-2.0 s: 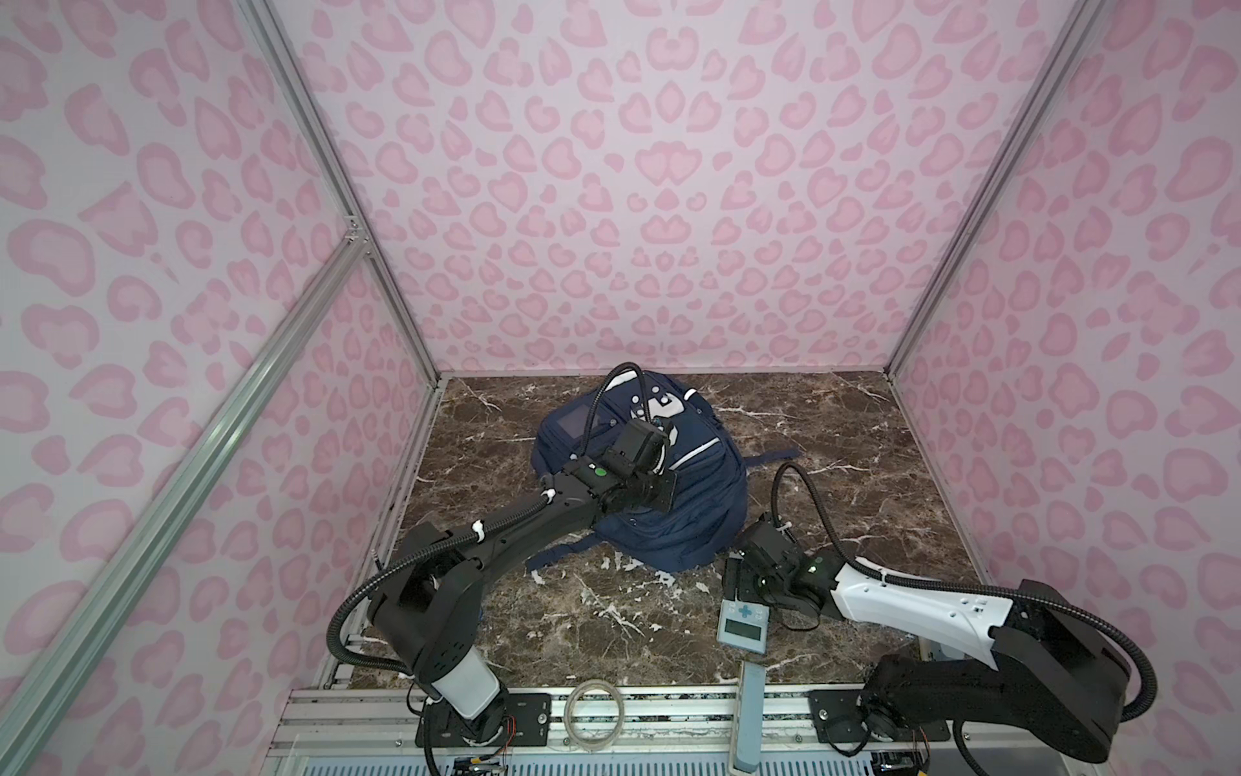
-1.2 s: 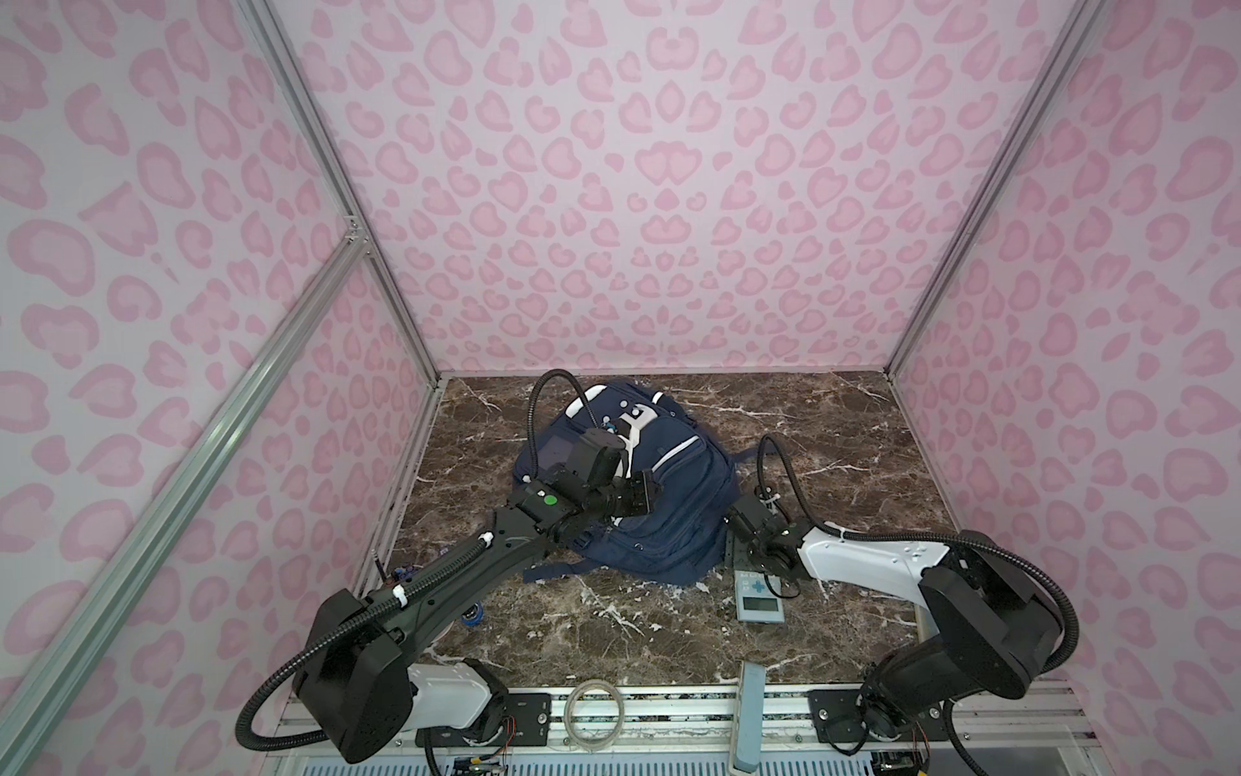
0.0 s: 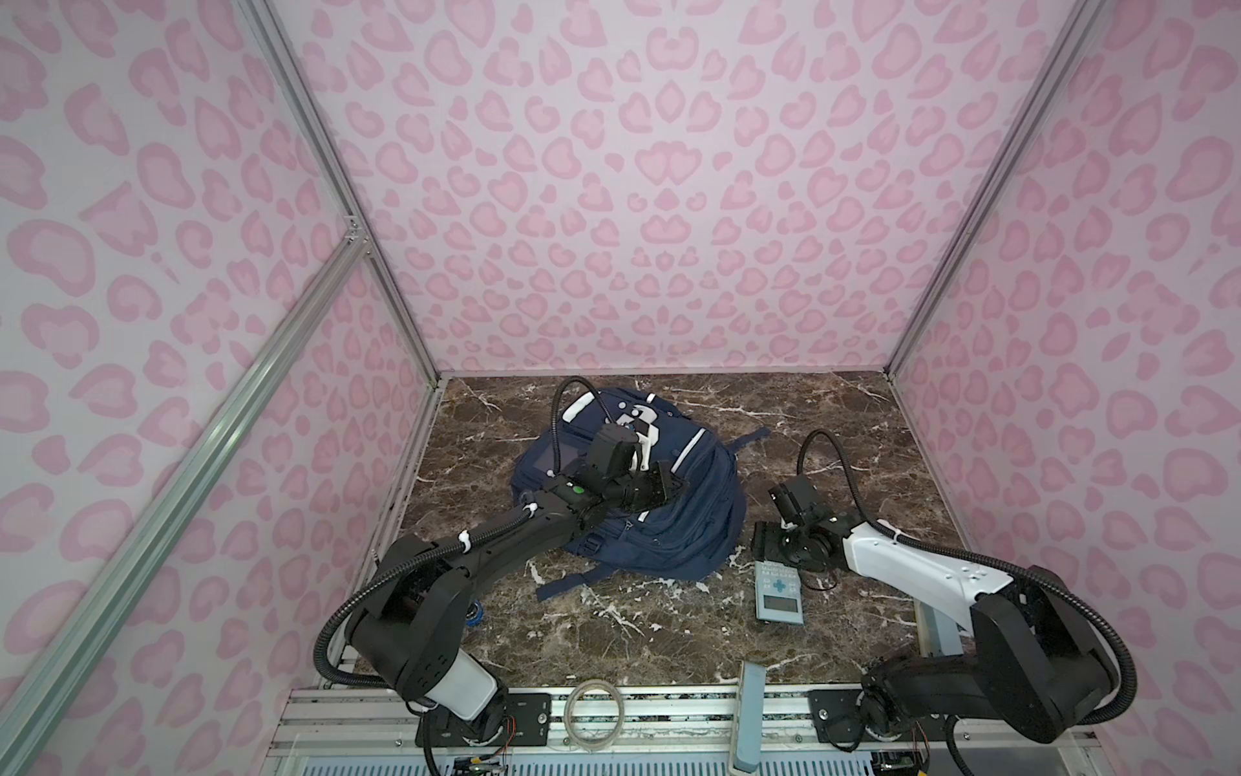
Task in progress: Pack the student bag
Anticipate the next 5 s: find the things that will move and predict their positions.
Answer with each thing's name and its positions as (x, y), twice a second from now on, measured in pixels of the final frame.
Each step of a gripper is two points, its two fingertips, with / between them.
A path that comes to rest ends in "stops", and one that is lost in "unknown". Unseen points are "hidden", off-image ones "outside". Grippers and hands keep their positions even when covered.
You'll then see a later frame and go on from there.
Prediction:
light blue calculator: (778, 592) (719, 514) (696, 491) (690, 499) (667, 495) (663, 497) hidden hidden hidden hidden hidden
left gripper: (673, 493)/(679, 481) (681, 481)/(685, 469) (675, 475)/(679, 464) (686, 481)/(688, 469) (675, 475)/(677, 464) (685, 485)/(686, 473) (657, 504)/(662, 480) (627, 528)/(627, 506) (622, 523)/(619, 504) (616, 514)/(610, 492) (614, 502)/(608, 477)
right gripper: (754, 555)/(793, 561) (706, 479)/(737, 487) (694, 456)/(717, 468) (698, 471)/(716, 483) (683, 471)/(696, 485) (694, 479)/(708, 495) (674, 528)/(679, 553) (637, 541)/(644, 567) (650, 539)/(659, 562) (686, 537)/(694, 561) (685, 524)/(693, 549)

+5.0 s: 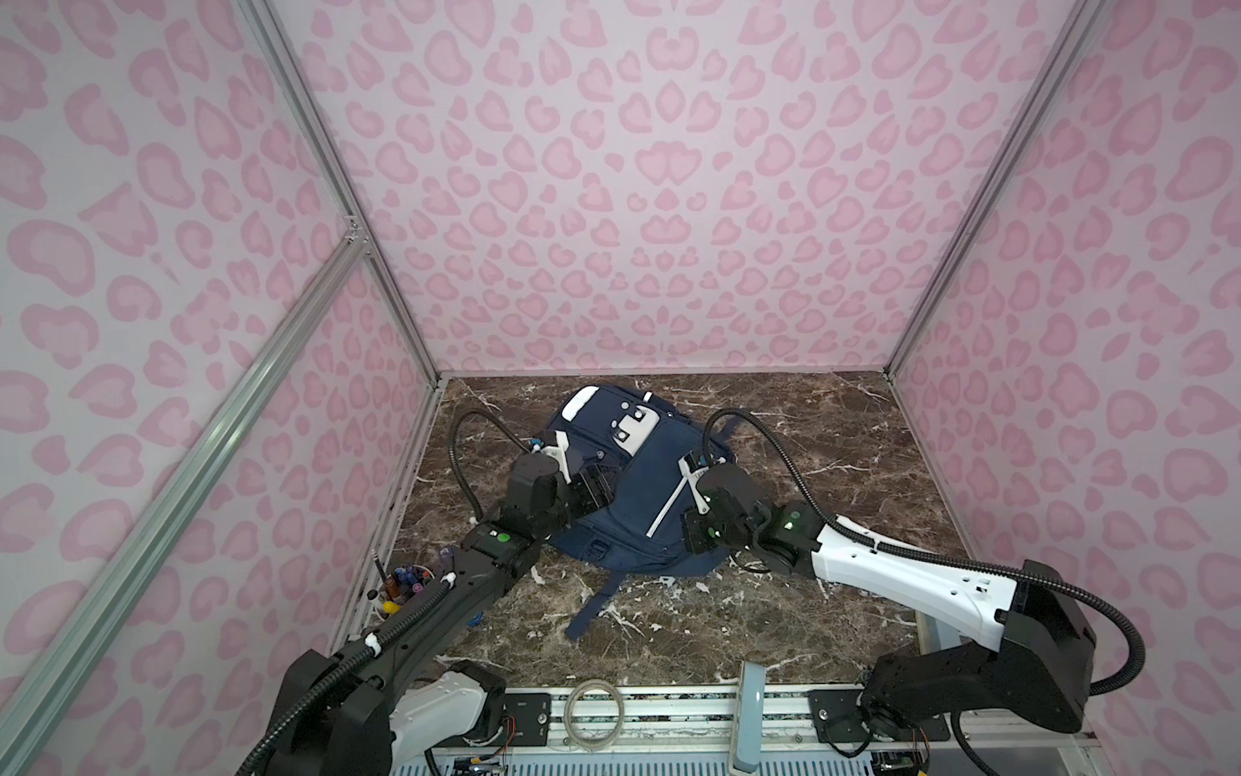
left gripper: (611, 499)/(605, 473) (641, 534)/(636, 508) (638, 535)/(634, 512) (649, 541)/(643, 518) (659, 547)/(651, 523) (635, 540)/(630, 521) (596, 535)/(593, 519) (598, 535)/(596, 518) (614, 536)/(612, 519) (631, 537)/(629, 520) (639, 540)/(635, 521)
right gripper: (685, 522)/(692, 547) (684, 540)/(694, 562) (675, 543)/(687, 561) (673, 541)/(685, 557) (675, 547)/(688, 566) (682, 535)/(694, 555) (702, 511)/(711, 533) (706, 509)/(714, 533) (704, 516)/(712, 540) (702, 523)/(710, 547) (710, 507)/(719, 529)

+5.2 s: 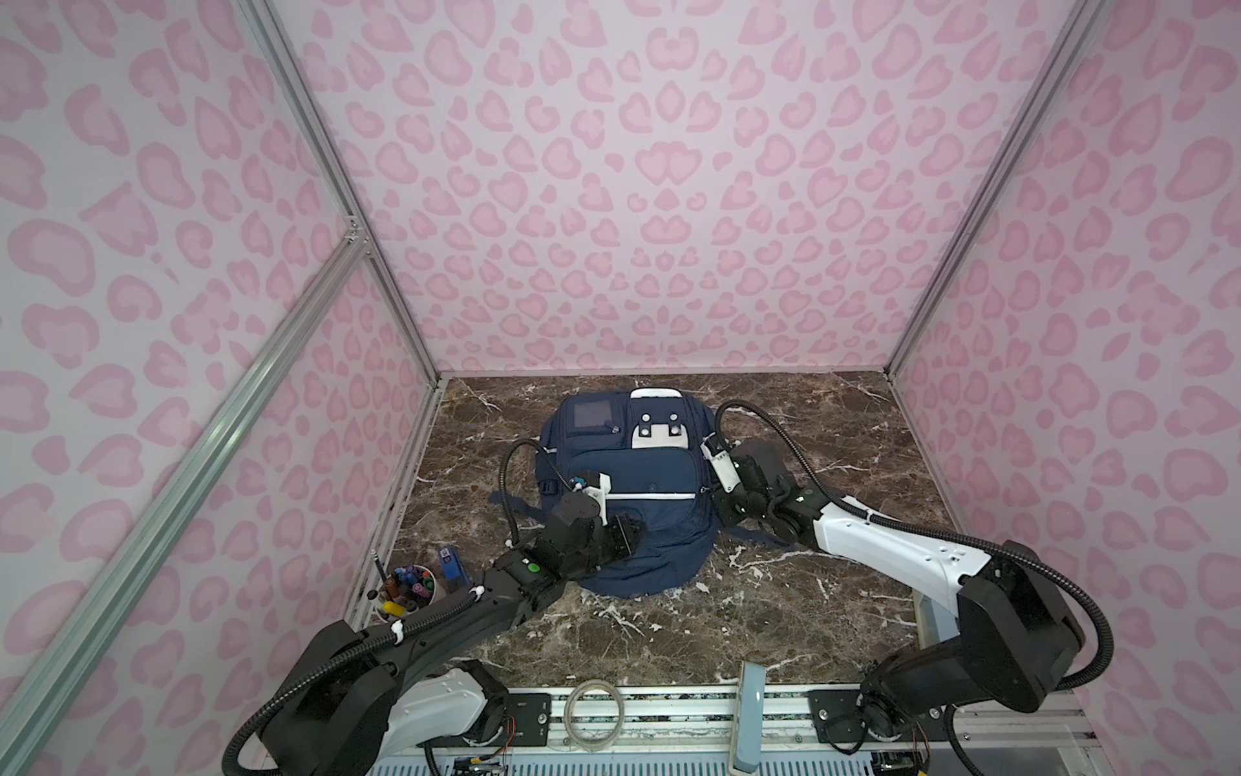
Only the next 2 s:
left gripper: (642, 541)/(638, 522) (634, 537)/(640, 501) (508, 497)/(533, 493) (493, 495)/(518, 489) (506, 495)/(529, 491)
right gripper: (714, 499)/(723, 520) (752, 473)/(756, 499) (805, 506)/(832, 501) (809, 499)/(836, 497) (812, 487)/(840, 487)

